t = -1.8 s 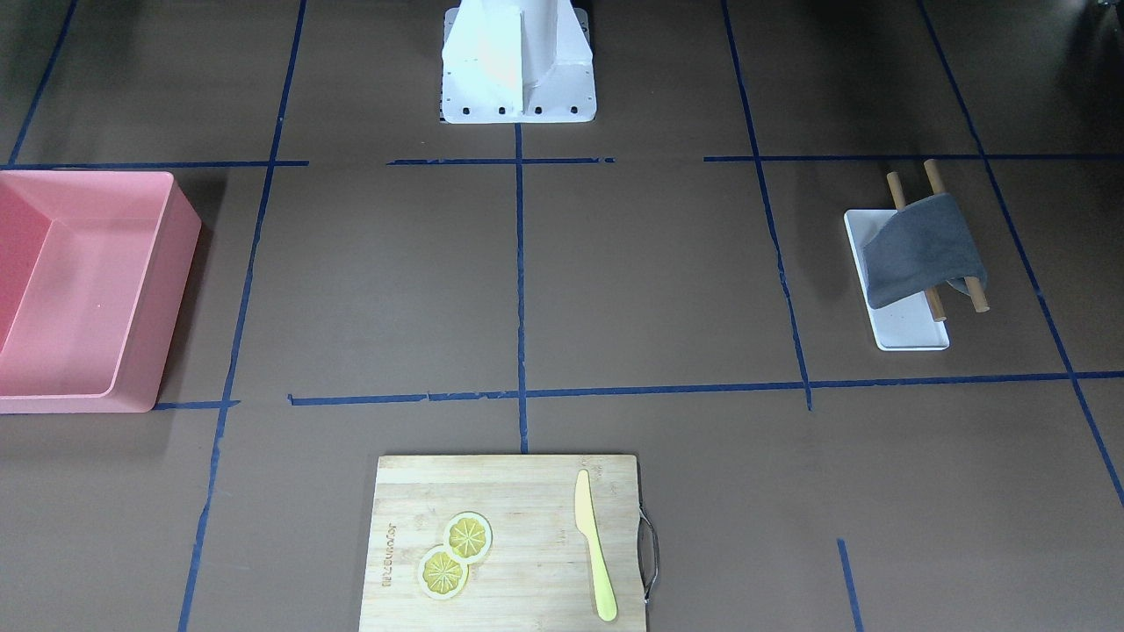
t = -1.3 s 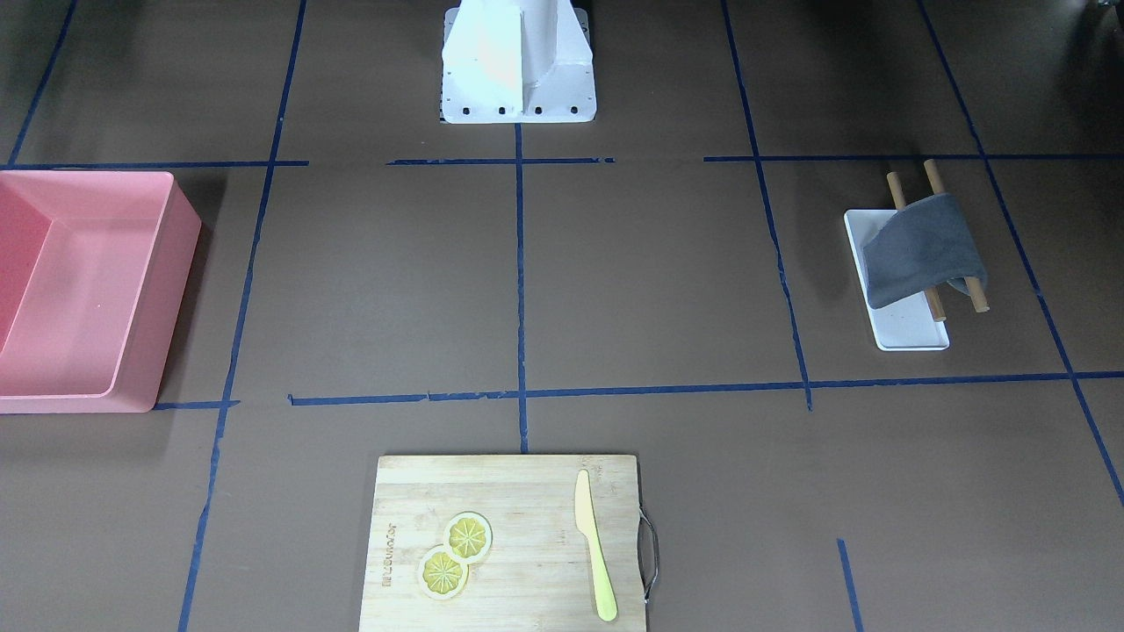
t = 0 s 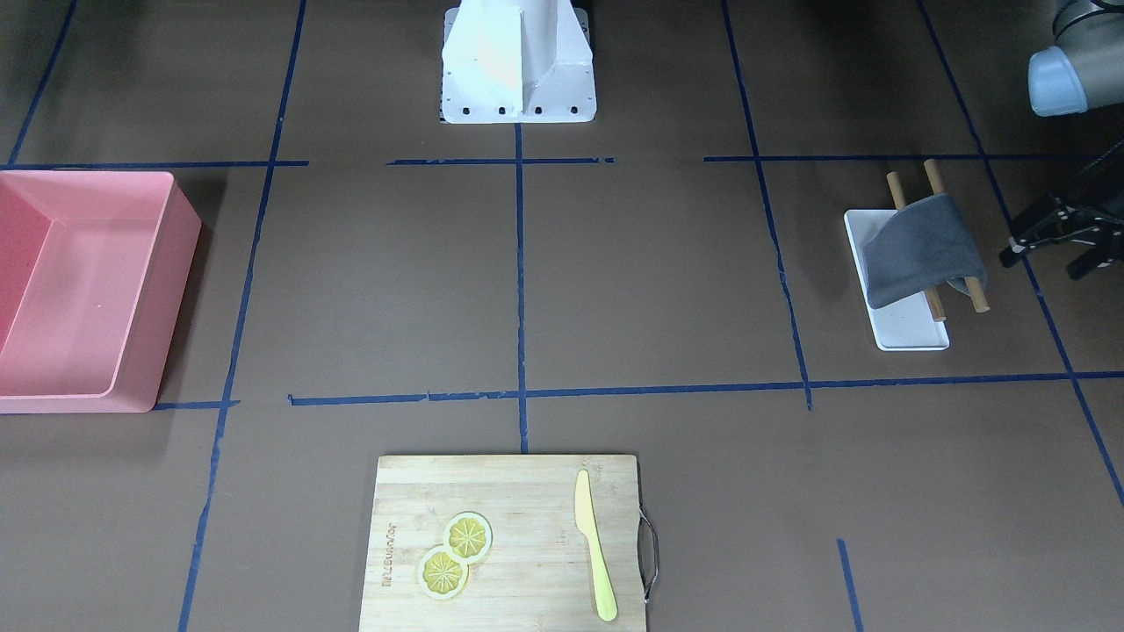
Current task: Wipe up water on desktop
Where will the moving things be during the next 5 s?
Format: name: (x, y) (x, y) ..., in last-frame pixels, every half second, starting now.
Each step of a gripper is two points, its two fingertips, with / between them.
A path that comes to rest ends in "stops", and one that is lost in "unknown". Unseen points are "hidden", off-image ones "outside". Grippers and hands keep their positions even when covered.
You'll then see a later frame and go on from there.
grey cloth: (924, 249) (924, 249) (924, 249) (925, 248) (927, 246) (929, 244) (853, 236) (775, 227) (697, 218) (629, 218) (562, 219)
robot's left gripper: (1065, 275)/(1003, 264) (1017, 265)/(958, 254) (1005, 261)/(954, 253) (981, 262)/(963, 259) (969, 258)/(967, 257) (960, 243)/(959, 243) (931, 232)/(930, 232) (860, 222)/(859, 223) (740, 210)/(740, 211) (680, 199)/(680, 200) (598, 203)/(598, 204)
robot's right gripper: outside outside outside outside outside outside outside (47, 243)/outside (183, 244)/(128, 305) (336, 221)/(300, 286) (436, 189)/(407, 252)

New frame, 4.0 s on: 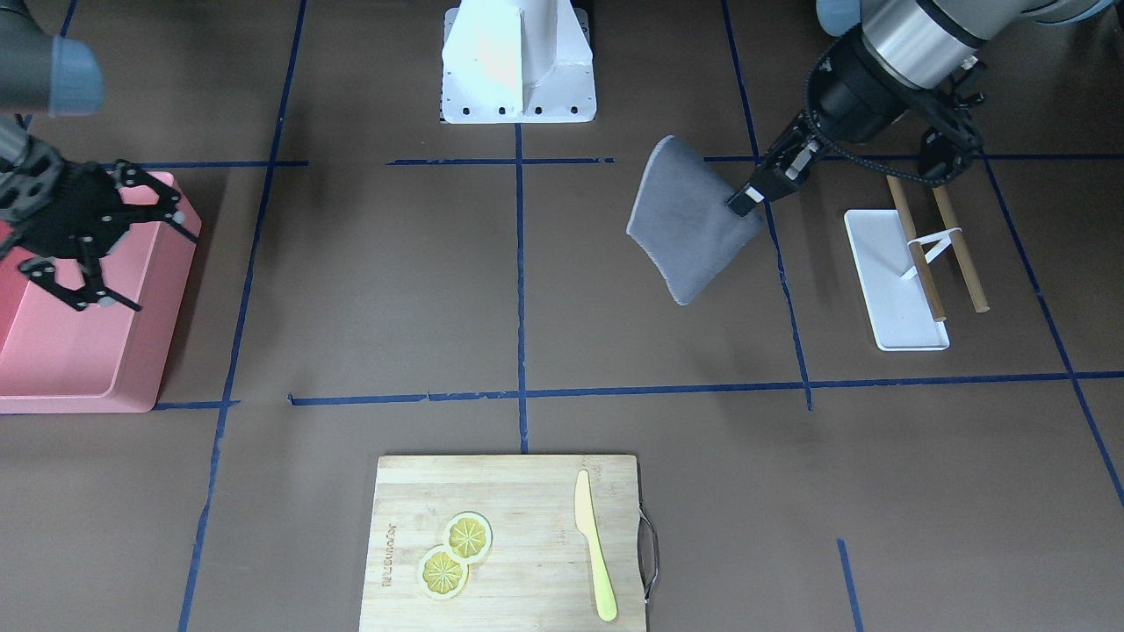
grey cloth: (690, 218) (623, 218) (556, 219) (508, 209) (489, 194) (485, 194) (479, 200) (472, 205) (457, 219) (406, 269) (391, 272)
robot's left gripper: (734, 209)/(734, 211) (674, 198)/(674, 200) (593, 204)/(593, 205) (549, 197)/(549, 198) (528, 180)/(528, 181) (523, 177)/(523, 179) (523, 178)/(523, 179) (527, 165)/(520, 182) (577, 162)/(554, 197) (671, 205)/(631, 226) (802, 217)/(743, 222)
robot's right gripper: (196, 243)/(142, 304) (347, 218)/(311, 283) (441, 186)/(413, 250) (473, 170)/(447, 232) (476, 171)/(450, 232) (476, 192)/(463, 221) (471, 205)/(470, 207) (469, 206)/(468, 208) (436, 228)/(435, 230) (383, 269)/(381, 271) (356, 263)/(354, 264)

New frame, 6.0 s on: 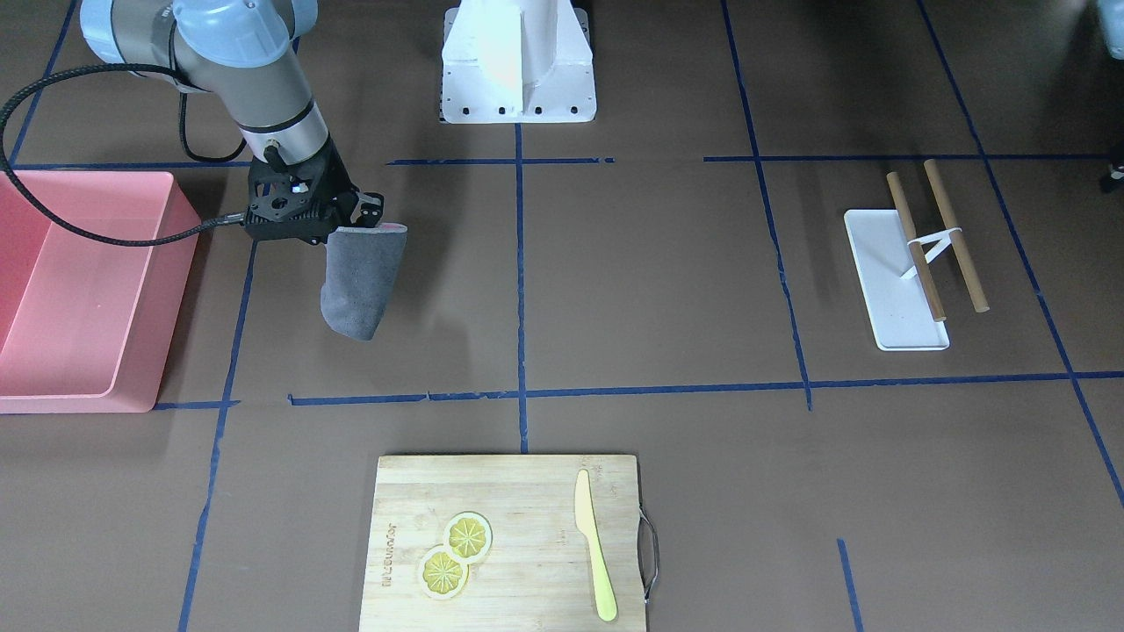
grey cloth: (362, 277) (359, 274) (338, 277) (314, 281) (424, 277) (469, 272) (436, 265) (334, 256) (392, 258) (450, 261) (401, 248)
robot's left gripper: outside/(1099, 189) outside stops
robot's right gripper: (354, 260)/(352, 261) (355, 253)/(353, 252) (299, 251)/(297, 251) (307, 256)/(305, 256) (432, 264)/(430, 264) (509, 250)/(507, 249) (428, 242)/(426, 242) (319, 230)/(317, 230) (333, 235)/(331, 234) (452, 250)/(450, 250) (461, 231)/(459, 231)

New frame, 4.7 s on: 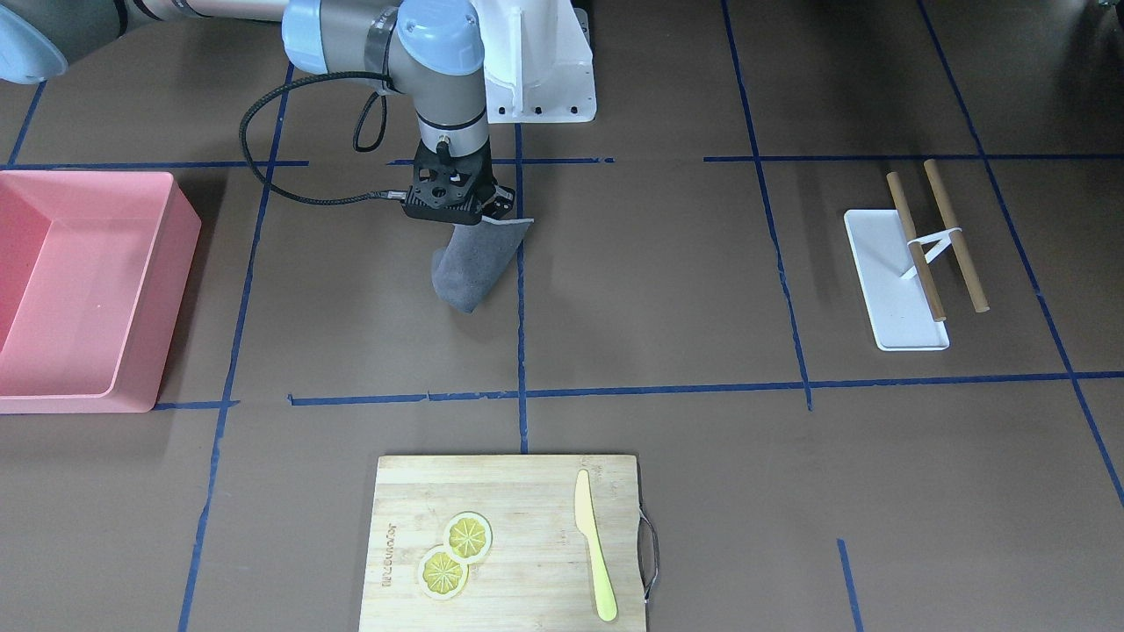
grey cloth: (478, 262) (330, 236) (182, 210) (35, 184) (19, 196) (37, 226) (61, 260) (84, 293) stops
robot's right gripper: (473, 239)/(471, 239) (407, 217)/(405, 216) (196, 183)/(193, 183) (4, 160)/(1, 160) outside outside outside outside outside outside outside

